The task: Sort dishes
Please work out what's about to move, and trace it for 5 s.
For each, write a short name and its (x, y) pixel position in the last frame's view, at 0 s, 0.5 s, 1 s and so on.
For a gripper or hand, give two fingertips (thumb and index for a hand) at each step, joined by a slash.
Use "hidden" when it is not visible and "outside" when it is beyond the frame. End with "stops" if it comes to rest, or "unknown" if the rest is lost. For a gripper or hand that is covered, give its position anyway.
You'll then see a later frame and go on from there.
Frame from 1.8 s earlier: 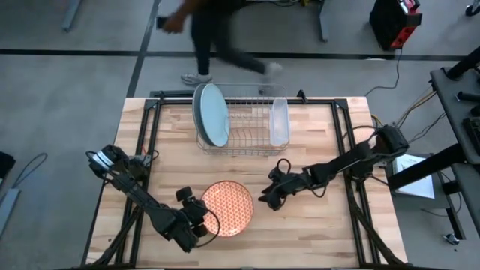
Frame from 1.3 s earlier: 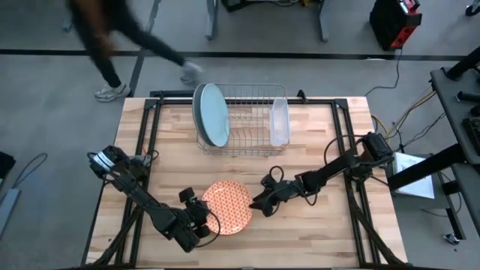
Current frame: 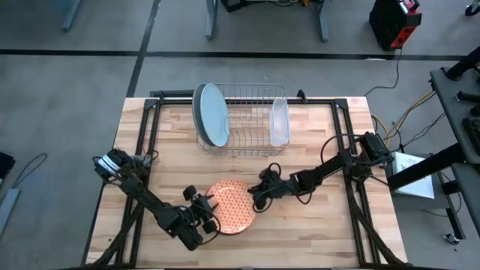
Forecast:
robot's left gripper: (214, 196)/(218, 203) (214, 193)/(219, 199) (208, 191)/(214, 197) (201, 184)/(207, 192) (201, 182)/(206, 191) (204, 185)/(208, 193) (214, 199)/(218, 209) (218, 206)/(223, 217) (219, 204)/(224, 214) (219, 199)/(225, 209) (220, 194)/(226, 203)
robot's right gripper: (249, 191)/(249, 190) (246, 189)/(246, 189) (241, 185)/(241, 185) (235, 180)/(235, 180) (233, 178)/(233, 178) (231, 176)/(231, 176) (248, 185)/(248, 185) (255, 194)/(255, 192) (253, 197)/(256, 189) (250, 198)/(253, 191) (247, 185)/(248, 183)

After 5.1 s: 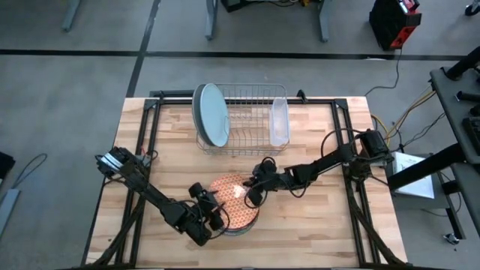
orange patterned plate: (233, 202) (231, 202) (230, 201) (229, 199) (229, 199) (229, 200) (231, 198) (234, 193) (241, 177) (249, 148) (247, 114)
robot's left gripper: (219, 191)/(225, 201) (212, 179)/(220, 188) (202, 179)/(209, 187) (204, 184)/(208, 190) (211, 188)/(215, 196) (218, 192)/(219, 194) (219, 188)/(219, 189) (224, 187)/(225, 188) (219, 177)/(224, 187) (204, 159)/(211, 171) (191, 144)/(198, 156)
robot's right gripper: (245, 183)/(246, 182) (242, 182)/(242, 182) (240, 179)/(240, 178) (238, 176)/(238, 175) (236, 174)/(236, 174) (236, 177)/(236, 176) (243, 183)/(244, 174) (245, 188)/(244, 184) (255, 171)/(254, 170) (264, 134)/(263, 134) (254, 97)/(254, 97)

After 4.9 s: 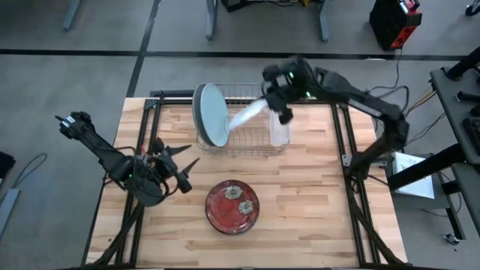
orange patterned plate: (248, 114) (241, 113) (236, 116) (235, 119) (231, 119) (226, 119) stops
human hand: outside (261, 268)/(253, 262) (256, 268)/(248, 261) (252, 267)/(241, 259) (248, 266)/(234, 256) (249, 265)/(235, 254) outside outside outside outside outside
robot's left gripper: (192, 146)/(199, 157) (186, 141)/(193, 152) (177, 134)/(185, 145) (173, 130)/(180, 141) (171, 128)/(178, 139) (171, 129)/(178, 140) (176, 135)/(182, 147) (189, 154)/(194, 166) (200, 174)/(203, 186) (206, 202)/(205, 212) (210, 209)/(209, 217)
robot's right gripper: (257, 100)/(256, 100) (243, 97)/(243, 97) (237, 101)/(237, 101) (235, 108)/(235, 108) (234, 106)/(230, 103) (228, 101)/(225, 98) (241, 79)/(240, 74) (266, 105)/(267, 103) (274, 158)/(274, 157) (268, 193)/(268, 193) (255, 203)/(258, 201)

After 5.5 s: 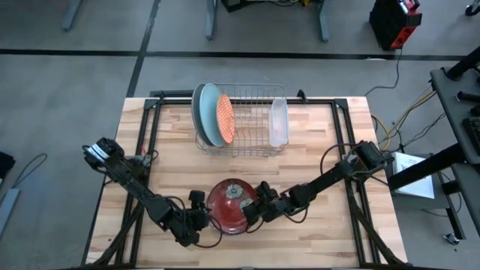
red flower plate: (233, 205) (231, 202) (253, 172) (268, 120) (256, 111) (246, 105) (242, 110) (241, 113) (239, 116) stops
human hand: outside outside outside outside outside (274, 261)/(266, 252) (266, 263)/(256, 254) (261, 260)/(251, 251) (256, 258)/(245, 249) (253, 256)/(243, 247) (252, 254)/(244, 245)
robot's left gripper: (211, 211)/(210, 219) (212, 206)/(212, 215) (204, 203)/(203, 213) (199, 193)/(198, 202) (201, 184)/(203, 193) (200, 175)/(204, 184) stops
robot's right gripper: (243, 208)/(247, 204) (244, 199)/(245, 199) (268, 164)/(268, 163) (279, 109)/(280, 108) (260, 88)/(260, 88) (248, 95)/(247, 95) (243, 99)/(242, 99) (239, 103)/(239, 103) (238, 108)/(238, 108) (236, 112)/(235, 111) (232, 108)/(229, 106)

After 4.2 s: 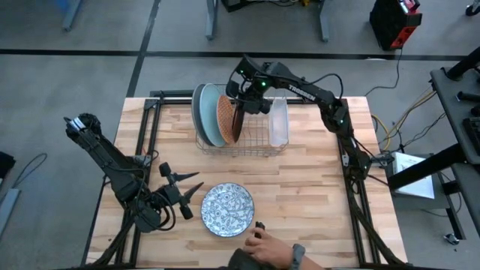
human hand: (253, 257)/(243, 249) (253, 256)/(244, 246) (252, 254)/(244, 244) (251, 252)/(245, 241) (263, 239)/(260, 227) outside outside outside outside outside outside
robot's left gripper: (199, 173)/(203, 182) (199, 173)/(203, 182) (199, 173)/(203, 182) (199, 173)/(203, 182) (199, 173)/(203, 182) (203, 187)/(205, 196) (204, 199)/(204, 207) (199, 212)/(199, 213) stops
robot's right gripper: (237, 111)/(237, 110) (235, 112)/(233, 111) (232, 108)/(229, 106) (232, 105)/(227, 101) (243, 89)/(238, 83) (269, 84)/(271, 80) (269, 147)/(270, 144) (260, 195)/(263, 192) (259, 210)/(265, 206) (244, 213)/(250, 209) (236, 206)/(238, 204)

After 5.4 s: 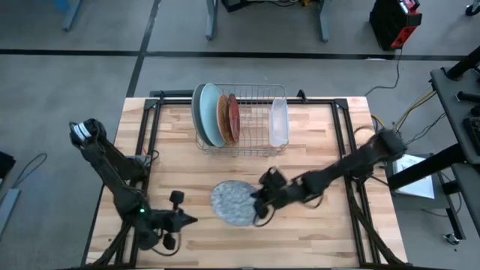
blue and white patterned plate: (237, 202) (243, 172) (248, 141) (253, 111) (250, 111) (247, 112) (245, 113) (246, 118) stops
human hand: outside outside outside outside outside (263, 256)/(245, 268) (257, 258)/(240, 268) (257, 256)/(241, 266) (262, 253)/(250, 264) (274, 251)/(265, 265) outside
robot's left gripper: (198, 220)/(198, 220) (189, 208)/(189, 208) (190, 199)/(190, 199) (193, 200)/(193, 200) (197, 205)/(197, 205) (202, 218)/(202, 218) stops
robot's right gripper: (248, 196)/(248, 196) (283, 138)/(283, 138) (274, 100)/(274, 100) (255, 103)/(255, 103) (250, 104)/(250, 104) (246, 105)/(246, 105) (244, 112)/(244, 112) (244, 117)/(243, 117) (238, 115)/(233, 113) (246, 104)/(238, 100) (261, 85)/(254, 79)

